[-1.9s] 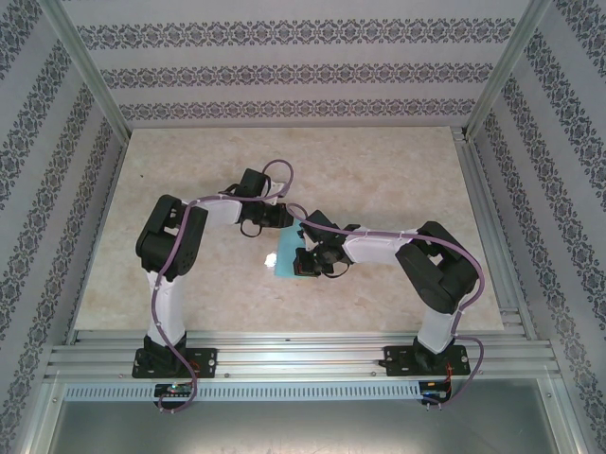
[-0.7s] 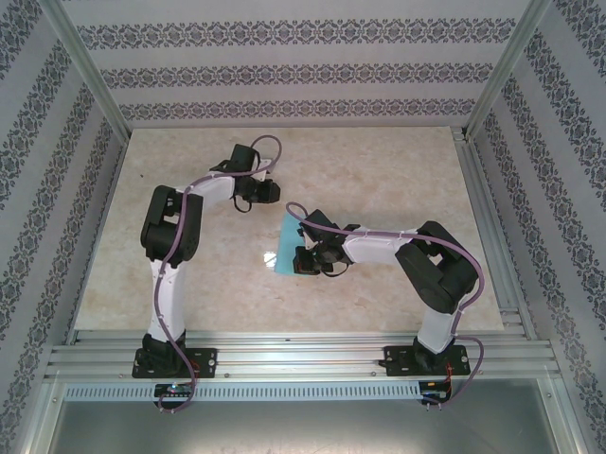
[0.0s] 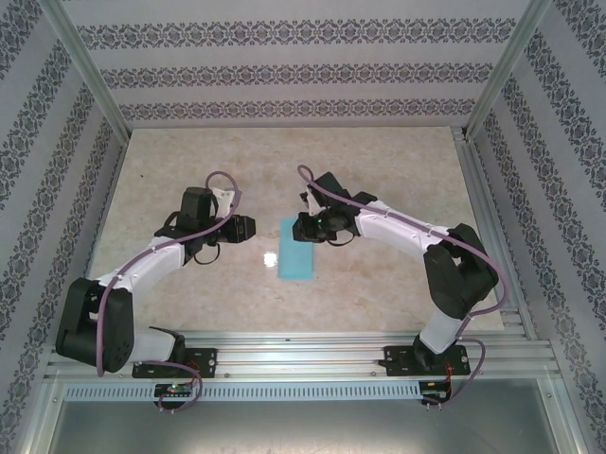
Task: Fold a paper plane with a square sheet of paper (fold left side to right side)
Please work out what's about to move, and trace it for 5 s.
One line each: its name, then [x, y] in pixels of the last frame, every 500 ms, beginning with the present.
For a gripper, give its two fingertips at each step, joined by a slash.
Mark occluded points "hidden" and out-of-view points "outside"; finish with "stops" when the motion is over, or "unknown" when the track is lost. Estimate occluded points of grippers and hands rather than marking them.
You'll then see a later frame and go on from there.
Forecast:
robot's left gripper: [251, 226]/[257, 226] [270, 238]/[274, 237] [281, 241]/[285, 241] [287, 244]/[291, 244] [286, 250]/[291, 251] [285, 263]/[289, 264] [285, 273]/[290, 275] [278, 284]/[283, 286] [288, 253]/[291, 254] [287, 256]/[289, 257] [284, 275]/[287, 276]
robot's right gripper: [295, 239]/[298, 239] [290, 227]/[291, 227] stops

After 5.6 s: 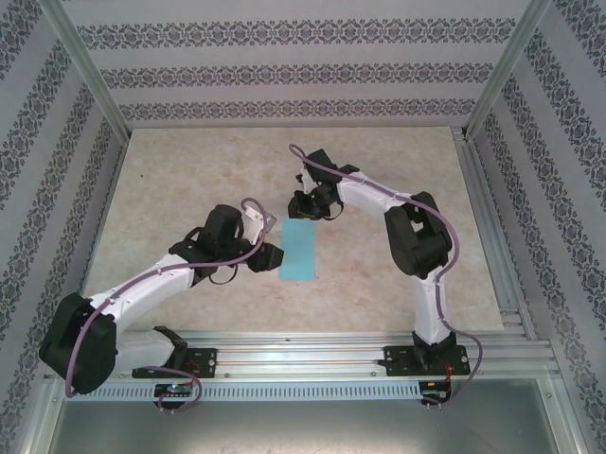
robot's left gripper: [276, 251]/[285, 256] [285, 261]/[297, 275] [291, 267]/[301, 283] [291, 268]/[296, 279] [295, 273]/[297, 276] [291, 271]/[292, 271] [291, 260]/[291, 260] [288, 259]/[288, 259] [281, 260]/[281, 260] [281, 264]/[281, 264] [281, 258]/[281, 258]
robot's right gripper: [292, 217]/[298, 218] [344, 226]/[355, 230] [364, 237]/[376, 242] [365, 237]/[376, 242] [363, 238]/[372, 242] [333, 244]/[339, 246] [313, 254]/[316, 255] [306, 273]/[306, 273] stops

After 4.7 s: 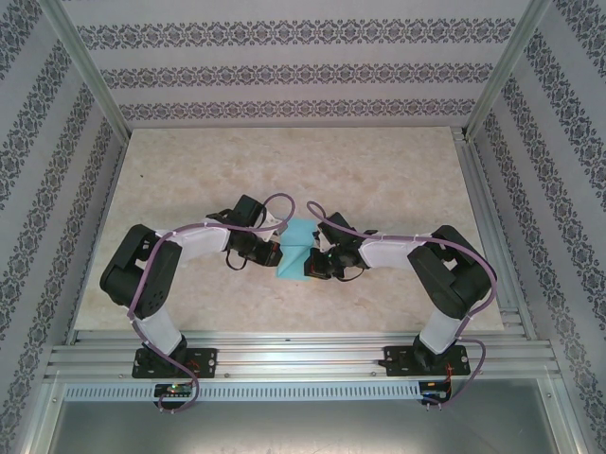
robot's right gripper: [305, 275]/[305, 275] [305, 275]/[305, 275] [305, 275]/[305, 276] [305, 276]/[305, 276] [304, 275]/[305, 275] [298, 252]/[299, 253] [288, 245]/[290, 246] [294, 251]/[295, 252] stops

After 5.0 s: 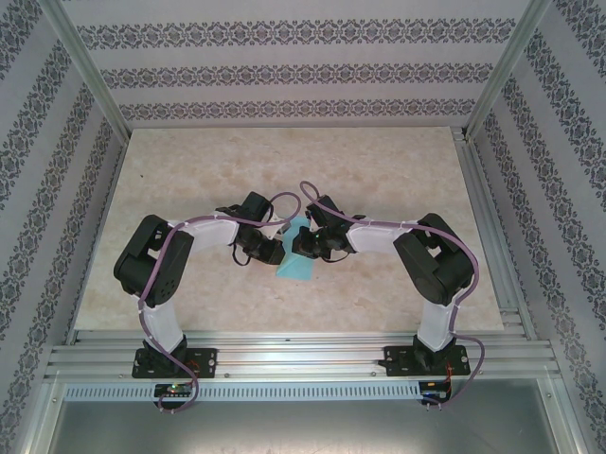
robot's left gripper: [279, 261]/[281, 261] [279, 261]/[281, 261] [279, 260]/[282, 261] [267, 239]/[275, 241] [286, 259]/[290, 259] [285, 267]/[289, 267] [280, 270]/[283, 271] stops
robot's right gripper: [293, 252]/[295, 252] [289, 255]/[291, 256] [293, 260]/[294, 260] [292, 260]/[294, 260] [292, 260]/[294, 260] [292, 260]/[294, 260] [292, 260]/[294, 260] [291, 258]/[292, 258] [289, 267]/[290, 267] [304, 257]/[305, 257] [320, 247]/[321, 247]

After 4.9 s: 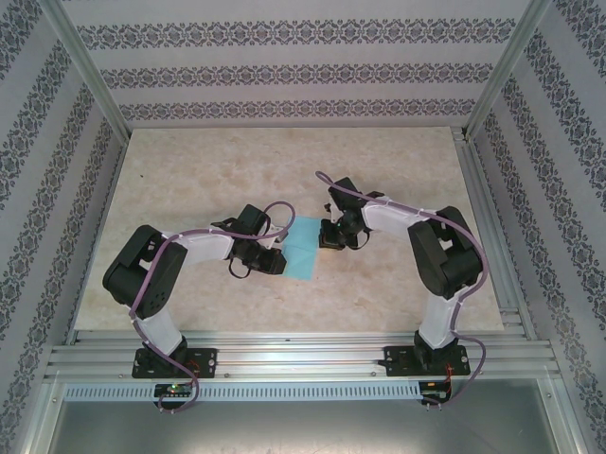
robot's left gripper: [281, 270]/[283, 271] [281, 270]/[284, 271] [286, 259]/[289, 259] [295, 263]/[296, 263] [294, 267]/[296, 267] [289, 269]/[291, 269] [280, 275]/[282, 276] [262, 279]/[267, 279] [267, 268]/[279, 267] [279, 257]/[286, 255] [281, 252]/[289, 251]
robot's right gripper: [321, 248]/[322, 248] [303, 259]/[303, 259] [303, 258]/[304, 258] [303, 258]/[304, 258] [303, 258]/[304, 258] [303, 258]/[304, 258] [303, 258]/[304, 258] [303, 258]/[304, 258] [308, 236]/[318, 237] [322, 251]/[332, 252] [322, 251]/[332, 253]

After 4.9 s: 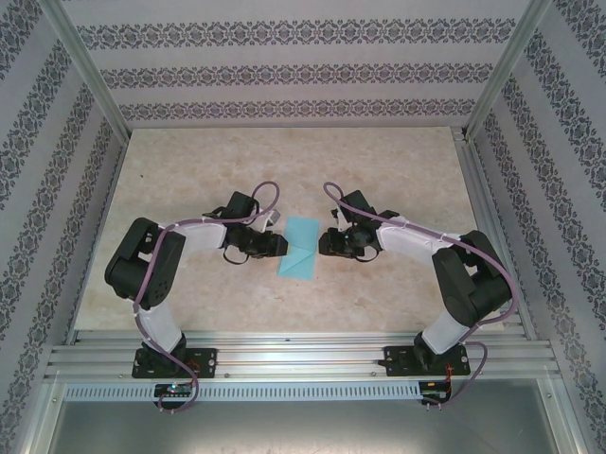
light blue paper sheet: [299, 248] [299, 248] [299, 248] [299, 248] [299, 247] [298, 211] [291, 190] [281, 192] [279, 197] [276, 201] [278, 219]
robot's left gripper: [281, 254]/[288, 253] [284, 254]/[291, 253] [289, 252]/[289, 252] [287, 250]/[287, 250] [285, 249]/[287, 249] [246, 228]/[266, 227] [263, 218]/[268, 217] [273, 219]/[274, 220] [274, 219]/[274, 219] [272, 223]/[272, 223] [265, 235]/[265, 235]
robot's right gripper: [321, 251]/[332, 252] [321, 251]/[331, 253] [317, 254]/[327, 257] [307, 246]/[315, 251] [301, 247]/[303, 248] [301, 231]/[301, 231] [300, 195]/[300, 195] [292, 200]/[292, 200] [296, 199]/[296, 199] [367, 200]/[377, 205] [406, 224]/[417, 230]

